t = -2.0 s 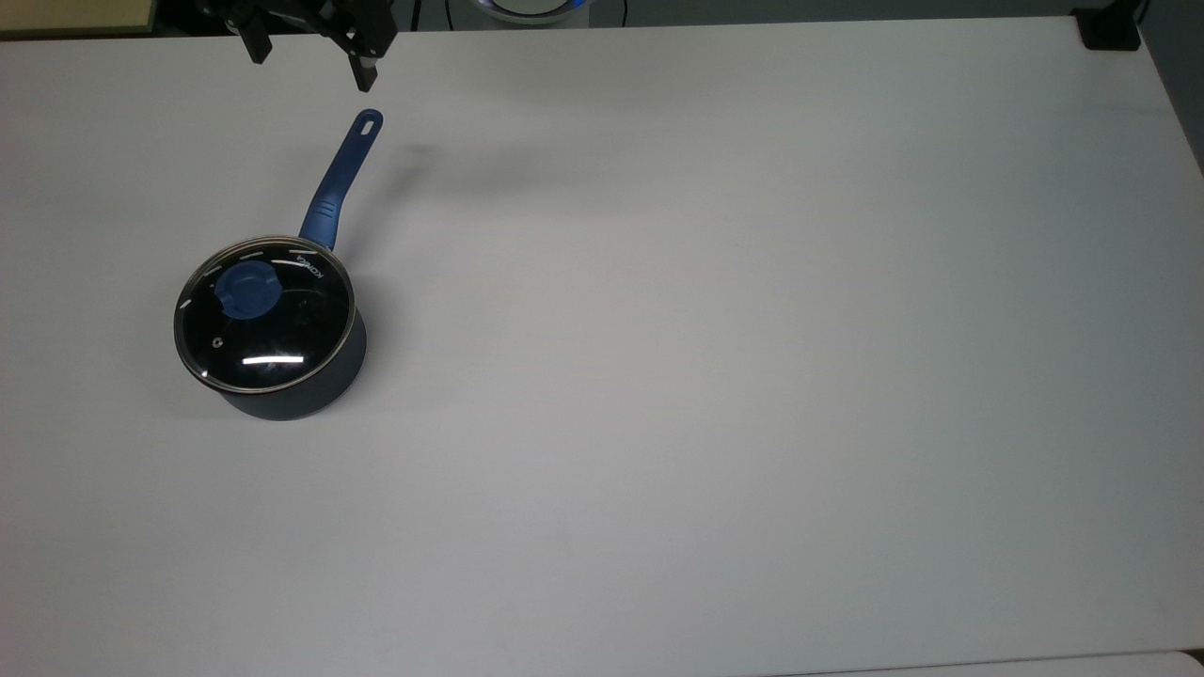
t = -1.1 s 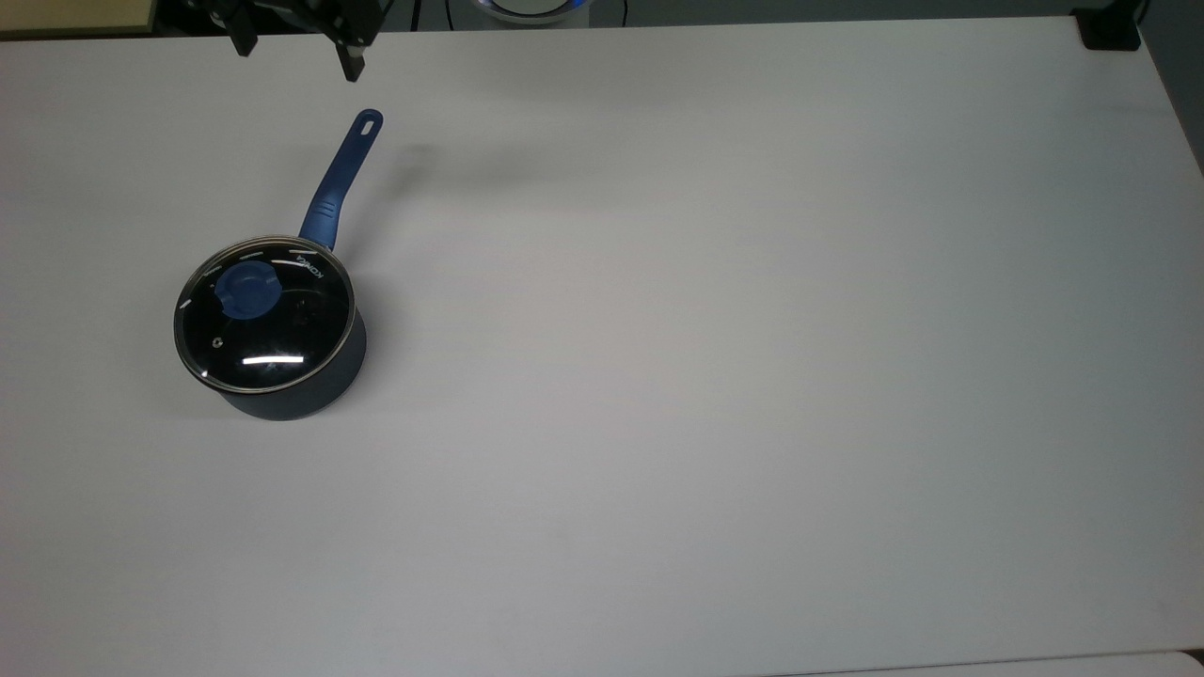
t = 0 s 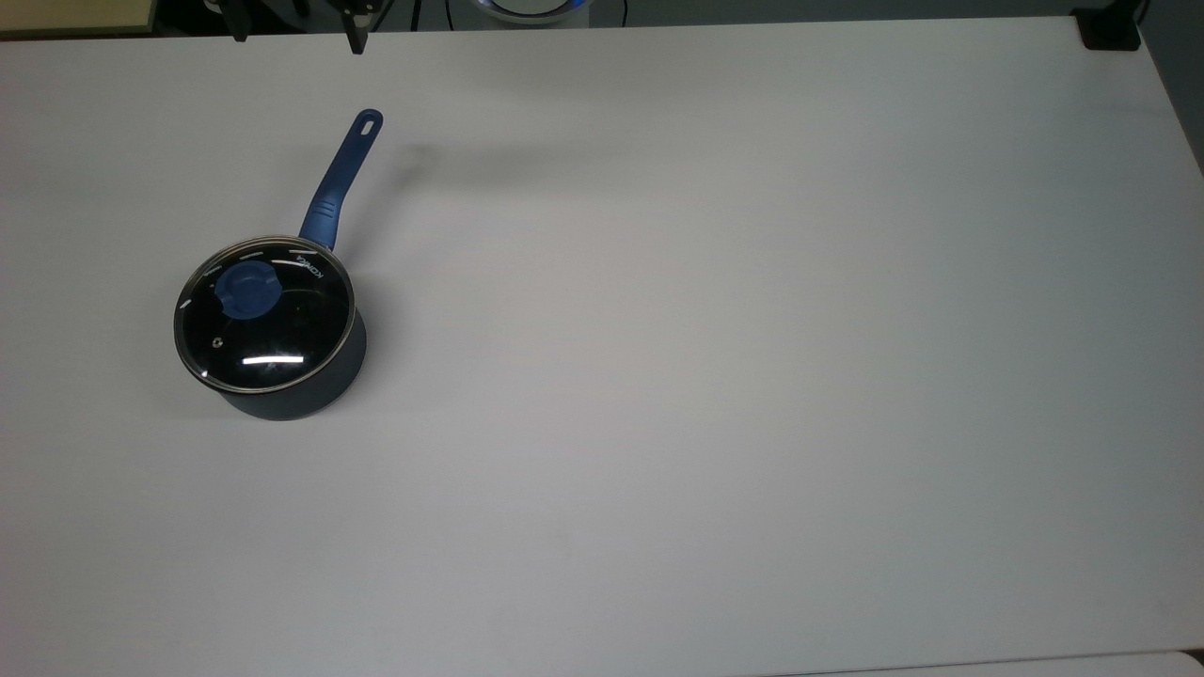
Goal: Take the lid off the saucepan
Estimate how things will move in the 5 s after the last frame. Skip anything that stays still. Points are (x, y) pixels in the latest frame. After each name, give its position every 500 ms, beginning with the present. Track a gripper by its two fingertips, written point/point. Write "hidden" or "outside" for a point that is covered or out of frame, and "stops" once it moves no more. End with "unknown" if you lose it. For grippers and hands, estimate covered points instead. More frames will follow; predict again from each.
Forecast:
gripper: (251, 40)/(355, 50) (226, 35)/(322, 48) (141, 88)/(221, 115) (155, 145)/(210, 187) (200, 234)/(238, 285) (242, 267)/(282, 319) (249, 274)/(286, 324) (249, 276)/(285, 324) (252, 276)/(287, 322) (257, 276)/(291, 322) (267, 289)/(300, 332)

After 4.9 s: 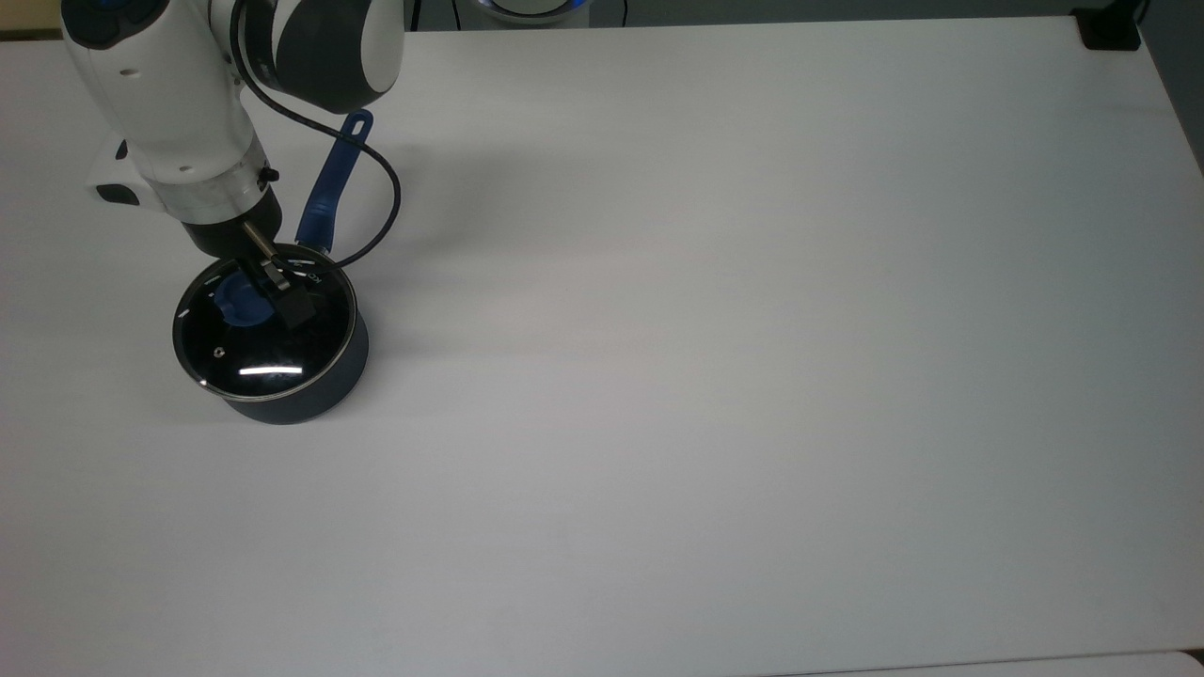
glass lid with blue knob: (265, 322) (263, 320) (263, 318) (248, 310) (279, 302) (344, 304) (436, 315) (498, 315) (540, 313) (562, 311) (567, 314)
gripper: (270, 289)/(303, 333) (252, 283)/(285, 330) (244, 280)/(276, 326) (231, 275)/(258, 315) (232, 260)/(261, 300) (328, 274)/(369, 309) (425, 285)/(473, 317) (506, 293)/(557, 320) (528, 289)/(581, 311) (553, 287)/(606, 308) (557, 292)/(610, 312)

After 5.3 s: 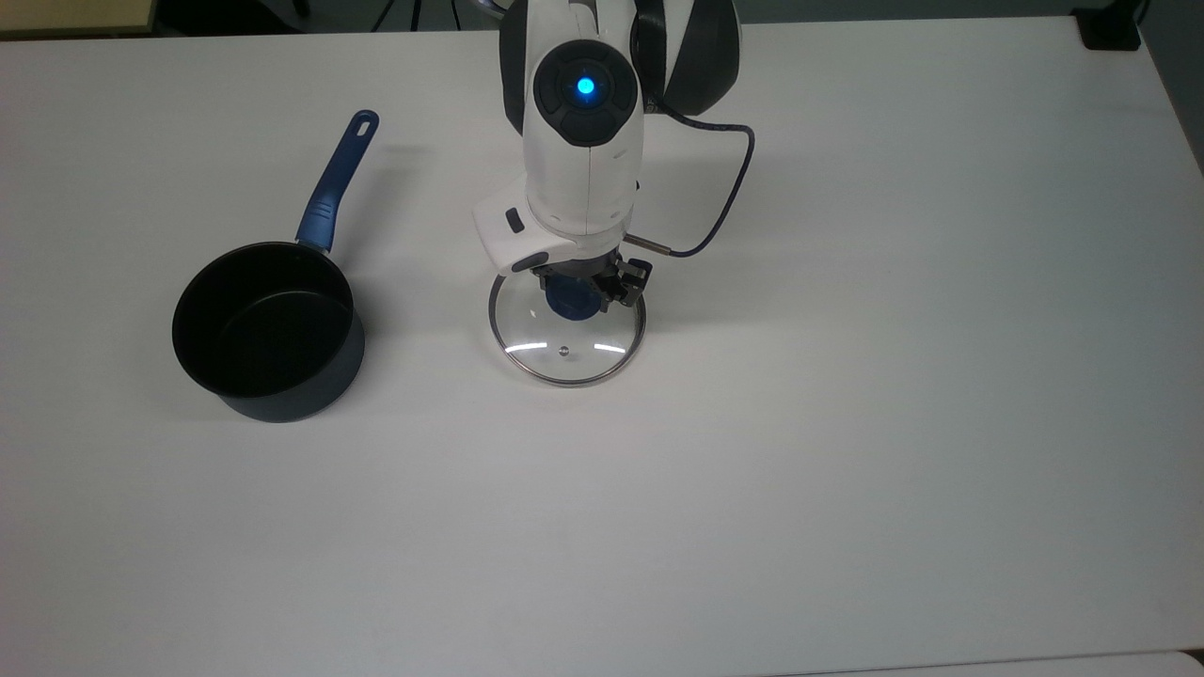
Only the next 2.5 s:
gripper: (558, 292)/(611, 311) (560, 300)/(613, 319) (552, 296)/(618, 320) (534, 234)/(616, 254) (410, 129)/(506, 140) (395, 125)/(491, 137)

